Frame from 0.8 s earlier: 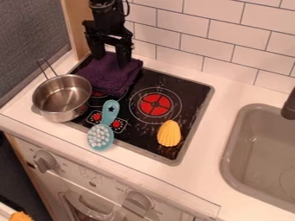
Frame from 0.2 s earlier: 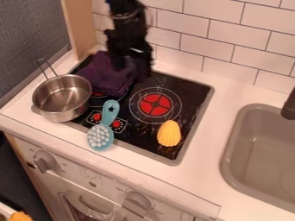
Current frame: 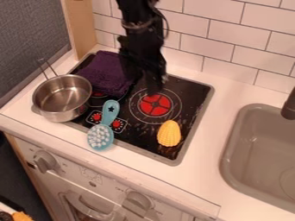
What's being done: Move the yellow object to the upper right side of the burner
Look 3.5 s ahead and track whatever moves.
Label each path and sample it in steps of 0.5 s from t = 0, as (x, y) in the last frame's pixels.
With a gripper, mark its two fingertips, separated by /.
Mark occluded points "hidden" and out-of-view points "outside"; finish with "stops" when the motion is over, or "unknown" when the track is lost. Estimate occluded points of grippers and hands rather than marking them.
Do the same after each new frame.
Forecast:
yellow toy corn: (169, 134) (169, 134) (169, 135) (170, 131) (172, 99) (182, 82) (183, 78) (181, 78)
black robot gripper: (131, 81)/(153, 94) (144, 112)/(164, 129) (154, 132)/(173, 150) (159, 130)/(177, 143) (162, 97)/(180, 107) (171, 84)/(190, 92) (171, 80)/(192, 89) (165, 75)/(189, 85)

